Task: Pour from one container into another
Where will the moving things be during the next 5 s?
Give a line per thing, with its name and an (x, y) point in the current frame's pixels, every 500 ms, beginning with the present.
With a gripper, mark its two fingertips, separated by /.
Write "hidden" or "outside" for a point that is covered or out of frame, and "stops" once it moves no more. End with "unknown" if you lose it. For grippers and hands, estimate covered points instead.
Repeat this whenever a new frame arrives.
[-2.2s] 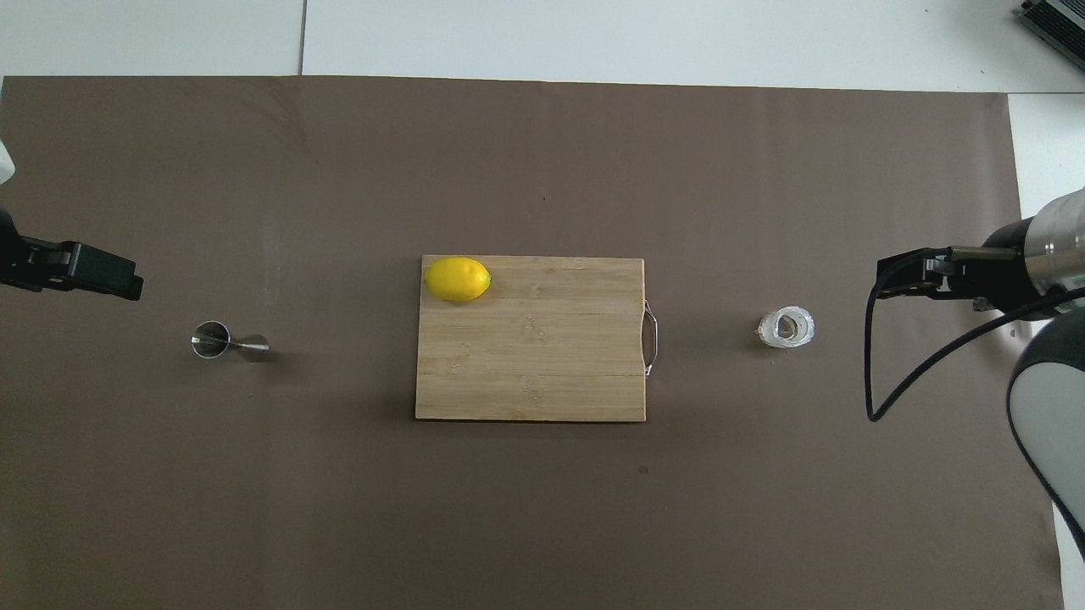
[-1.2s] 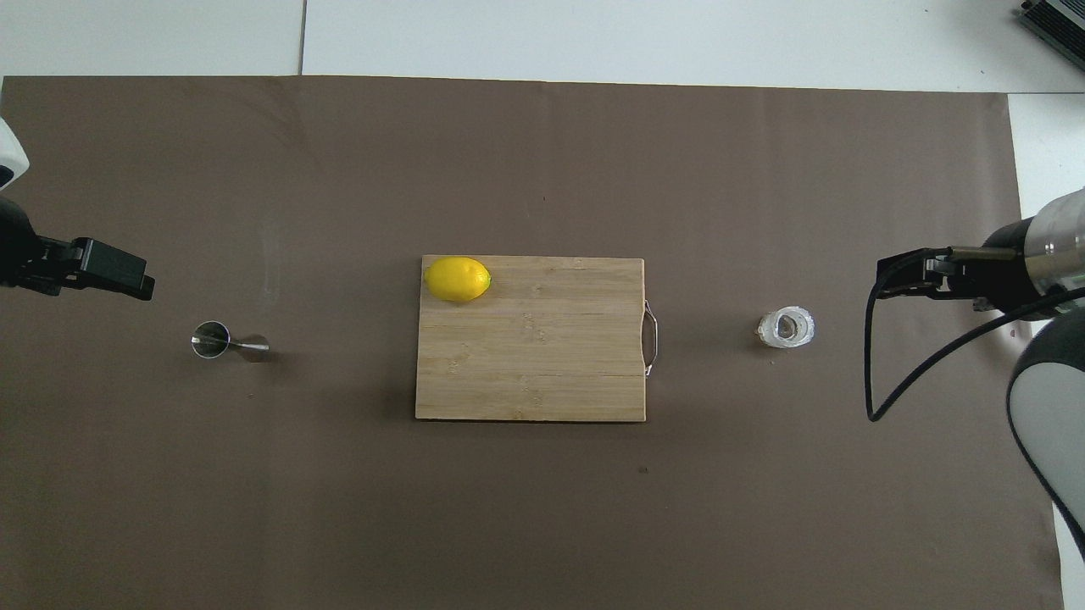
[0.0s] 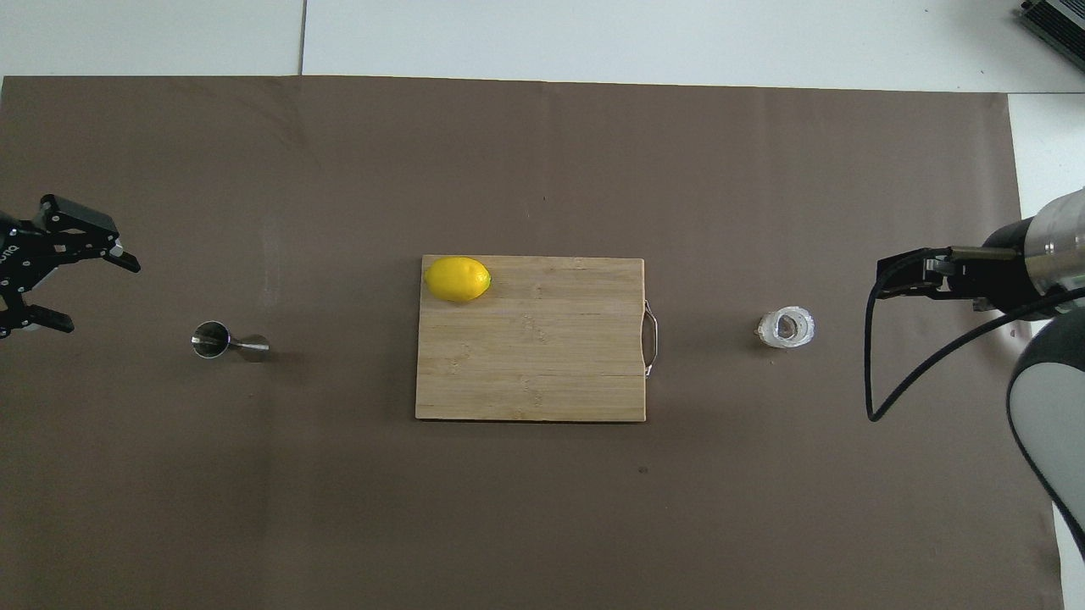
robot's left gripper: (128, 265)/(64, 321) (125, 256)/(80, 327) (129, 249)/(99, 322) (154, 256)/(125, 325) (179, 273)/(154, 335) (191, 299)/(168, 360) (209, 303)/(190, 365) (223, 312)/(202, 374) (230, 316)/(210, 379) (229, 320)/(209, 384) (233, 330)/(217, 377)

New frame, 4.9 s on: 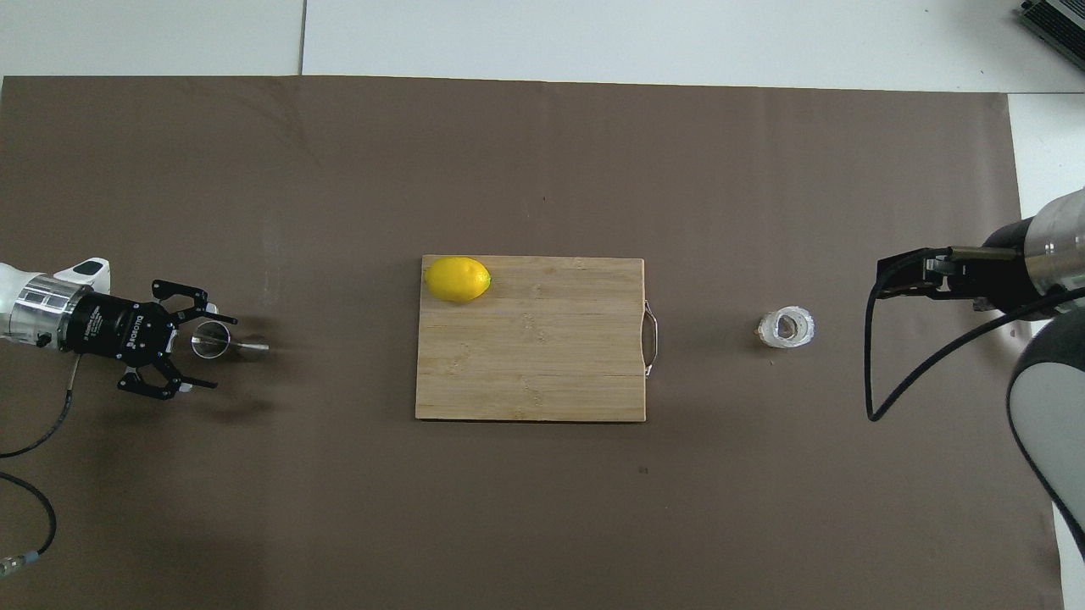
steel jigger: (227, 342) (226, 348) (225, 337) (233, 323) (303, 307) (425, 287) (499, 281) (538, 295) (570, 316) (573, 326) (573, 331)
robot's left gripper: (232, 327)/(216, 379) (234, 336)/(223, 371) (237, 326)/(227, 356) (259, 301)/(249, 332) (357, 269)/(348, 301) (488, 262)/(483, 294) (543, 272)/(541, 303) (578, 294)/(575, 324) (585, 307)/(583, 337) (586, 316)/(583, 346) (583, 321)/(580, 352)

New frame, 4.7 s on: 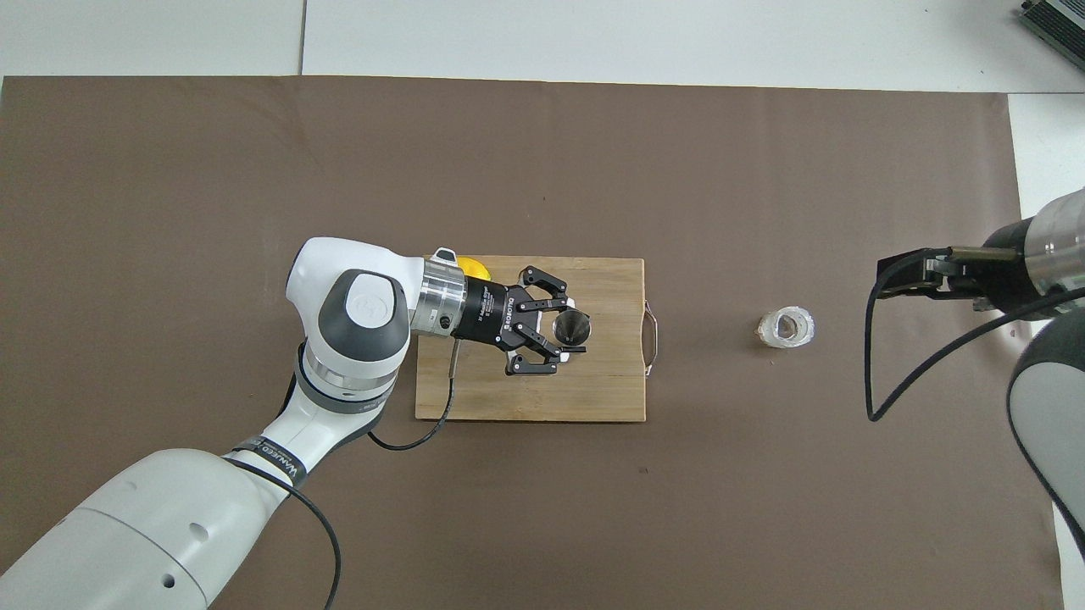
robot's left gripper: (584, 319)/(581, 349) (582, 314)/(577, 358) (577, 305)/(569, 367) (570, 320)/(554, 381) (555, 296)/(533, 358) (476, 253)/(445, 315) (399, 217)/(357, 273) (310, 198)/(246, 238) (209, 228)/(127, 251) (106, 249)/(7, 261) (130, 251)/(36, 247)
robot's right gripper: (975, 299)/(883, 288) (975, 299)/(883, 288) (975, 299)/(883, 288) (975, 305)/(883, 294) (975, 301)/(885, 307) (929, 293)/(868, 344) (877, 293)/(845, 357) (856, 284)/(845, 350) (829, 289)/(832, 352) (806, 291)/(809, 351) (795, 295)/(797, 354)

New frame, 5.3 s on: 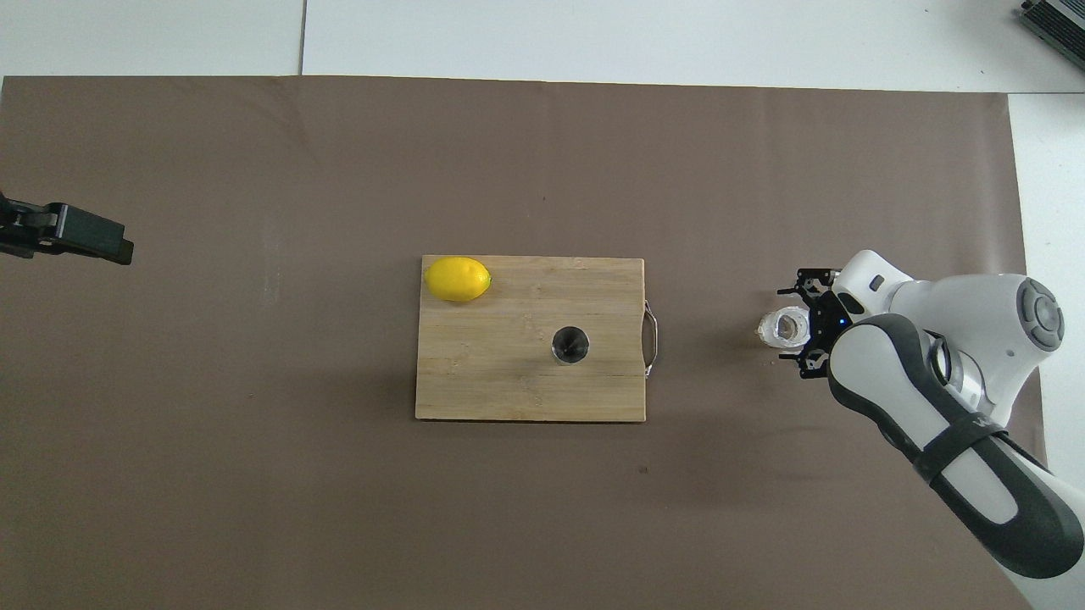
small clear glass: (785, 327) (782, 325) (782, 324) (762, 304) (753, 289) (732, 283) (704, 280) hidden hidden (637, 283) (621, 297)
robot's left gripper: (120, 251)/(26, 246) (122, 252)/(29, 247) (120, 258)/(27, 252) (121, 268)/(28, 263) (122, 269)/(30, 263) (155, 263)/(70, 258) (145, 263)/(57, 258) (138, 265)/(49, 261) (121, 272)/(32, 269) stops
robot's right gripper: (780, 294)/(782, 352) (773, 306)/(775, 342) (773, 307)/(775, 340) (756, 287)/(758, 320) (749, 271)/(753, 306) (722, 264)/(727, 302) (702, 258)/(707, 298) (683, 261)/(687, 302) (653, 263)/(658, 304) (625, 266)/(632, 306) (609, 279)/(618, 318)

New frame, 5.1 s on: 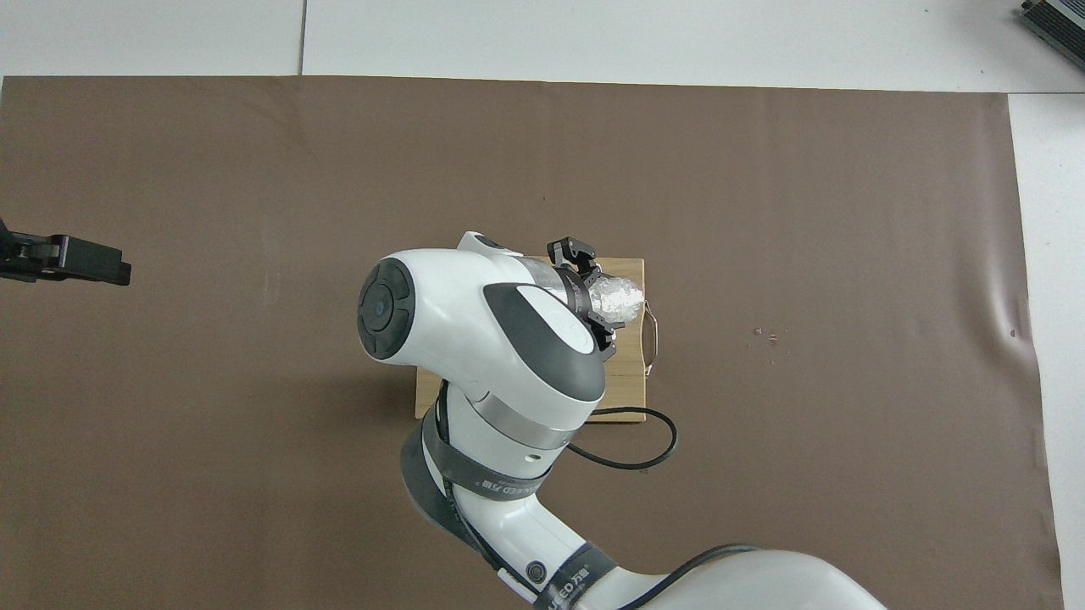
small clear glass: (615, 302) (613, 310) (612, 321) (611, 328) stops
robot's left gripper: (117, 272)/(28, 270) (118, 274)/(29, 272) (119, 275)/(30, 273) (121, 278)/(33, 276) (123, 279)/(35, 277) (125, 280)/(37, 278) (128, 282)/(41, 280) stops
robot's right gripper: (608, 281)/(617, 320) (605, 293)/(615, 332) (607, 308)/(618, 346) (603, 309)/(614, 347) (604, 308)/(613, 347) (610, 314)/(618, 352) (609, 319)/(617, 357) (610, 310)/(619, 348) stops

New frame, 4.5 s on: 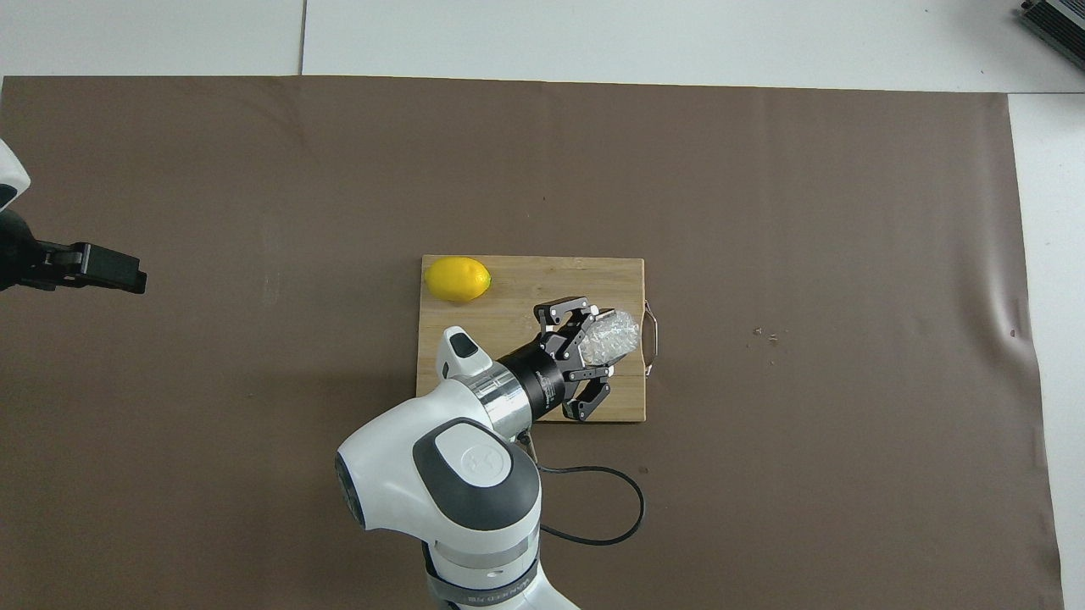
small clear glass: (609, 337) (607, 334) (603, 327) (602, 325) (602, 327) (602, 329) (618, 330) (663, 310) hidden hidden (752, 307)
robot's right gripper: (610, 309)/(619, 346) (608, 306)/(617, 342) (604, 299)/(614, 335) (602, 297)/(614, 333) (599, 300)/(611, 335) (599, 301)/(610, 336) (619, 301)/(624, 339) (667, 282)/(666, 322) (713, 283)/(707, 321) (728, 280)/(728, 315) (754, 293)/(758, 326)

